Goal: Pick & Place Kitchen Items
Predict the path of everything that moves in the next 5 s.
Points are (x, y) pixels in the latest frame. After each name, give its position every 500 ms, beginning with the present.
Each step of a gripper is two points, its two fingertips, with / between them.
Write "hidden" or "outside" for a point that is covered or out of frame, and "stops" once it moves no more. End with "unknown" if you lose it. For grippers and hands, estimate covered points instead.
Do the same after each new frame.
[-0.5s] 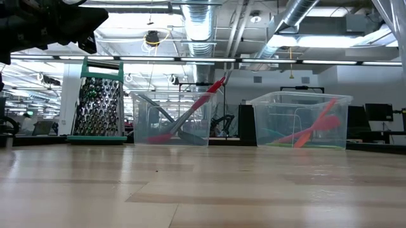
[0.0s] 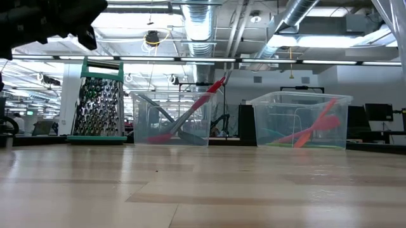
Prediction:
robot's left gripper: (107, 3)/(107, 3) (115, 13)/(115, 13) (113, 23)/(112, 23) (112, 32)/(112, 32) (115, 41)/(115, 41) (117, 45)/(117, 44) (117, 44)/(117, 44) (110, 29)/(110, 29) (108, 56)/(108, 56) (108, 55)/(108, 55) (106, 51)/(106, 51)
robot's right gripper: outside outside outside (328, 3)/(328, 3) (320, 38)/(320, 38) (314, 53)/(314, 53) (314, 54)/(314, 54) (314, 54)/(314, 54) (314, 55)/(314, 56) stops

